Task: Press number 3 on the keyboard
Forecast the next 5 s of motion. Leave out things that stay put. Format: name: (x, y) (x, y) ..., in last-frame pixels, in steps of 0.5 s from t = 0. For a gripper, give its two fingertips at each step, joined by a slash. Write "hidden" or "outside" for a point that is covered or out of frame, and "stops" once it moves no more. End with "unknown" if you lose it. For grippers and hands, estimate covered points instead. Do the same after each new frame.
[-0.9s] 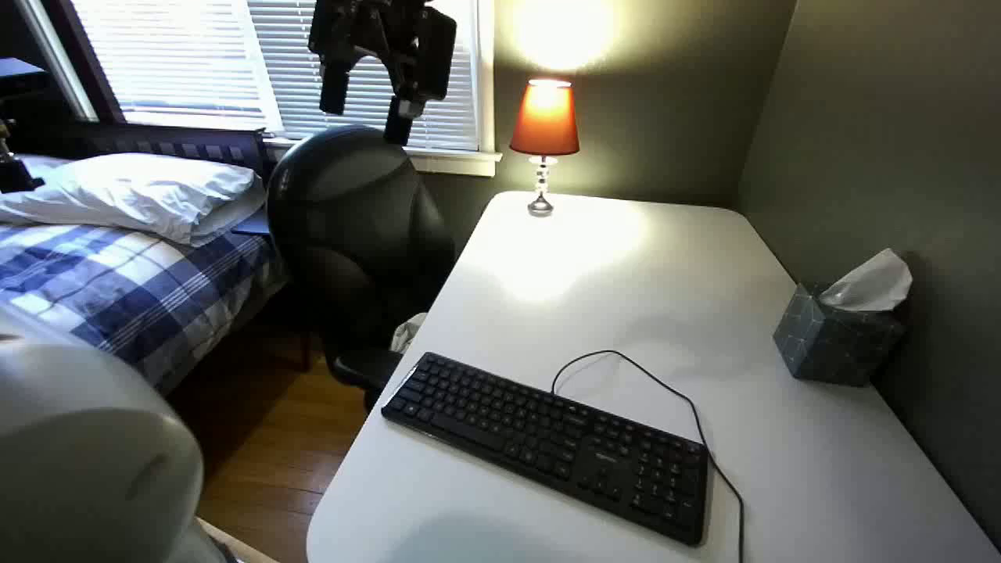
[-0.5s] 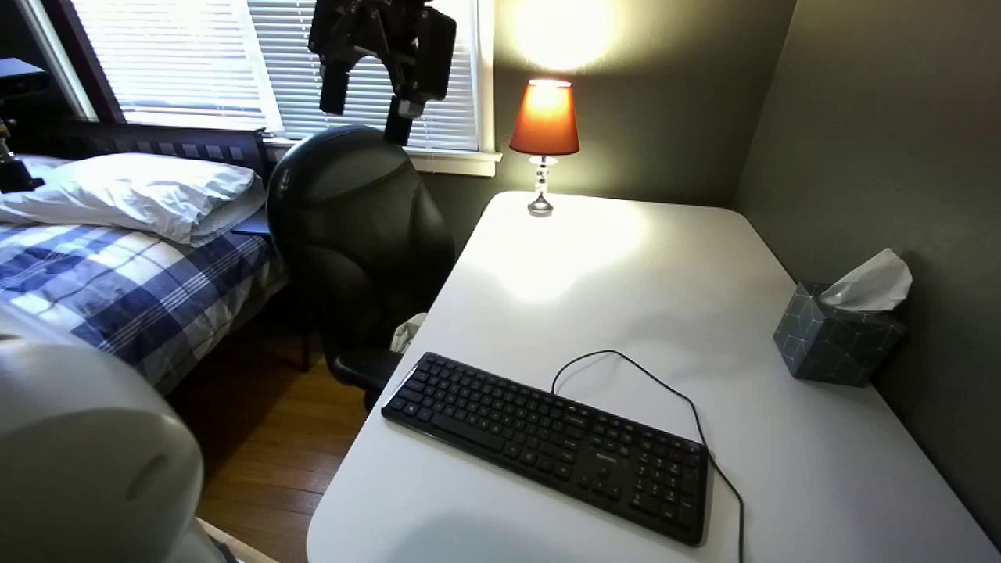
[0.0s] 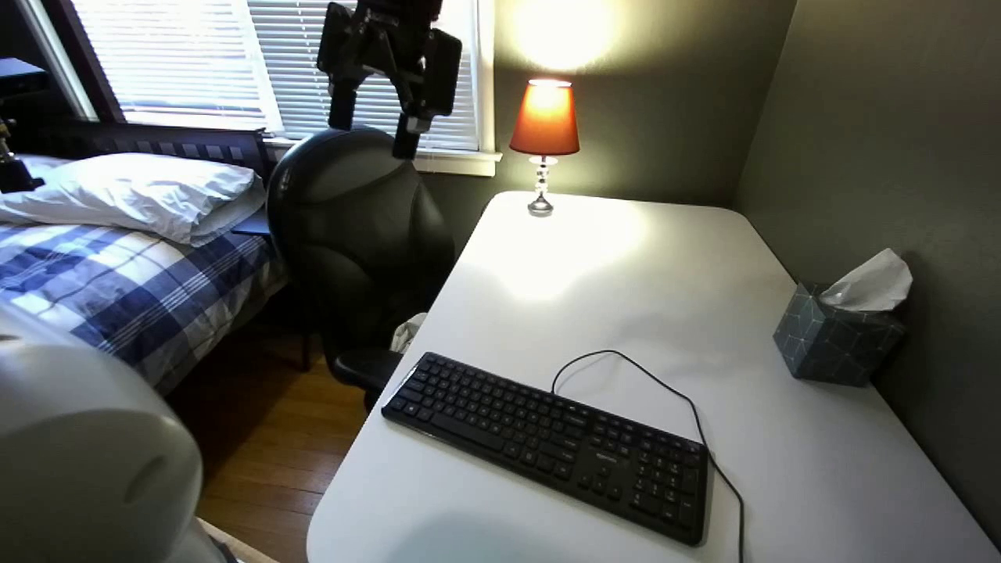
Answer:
gripper: (406, 160)/(346, 133) (448, 240)/(385, 219) (464, 291)/(404, 273) (466, 327)/(411, 310) (465, 353)/(415, 337) (447, 364)/(426, 357) (436, 366)/(435, 366) stops

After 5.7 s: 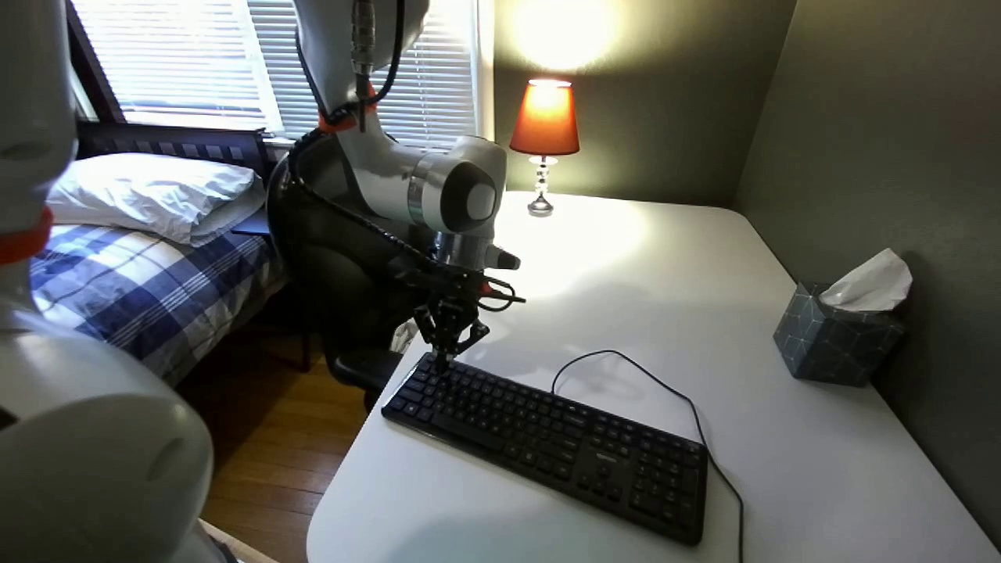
gripper: (443, 372)/(443, 372) (444, 374)/(443, 374) (444, 376)/(443, 375) (444, 375)/(443, 375) (444, 372)/(443, 372) (448, 366)/(440, 363) (461, 360)/(424, 347) (467, 347)/(418, 331) (463, 341)/(413, 325) stops

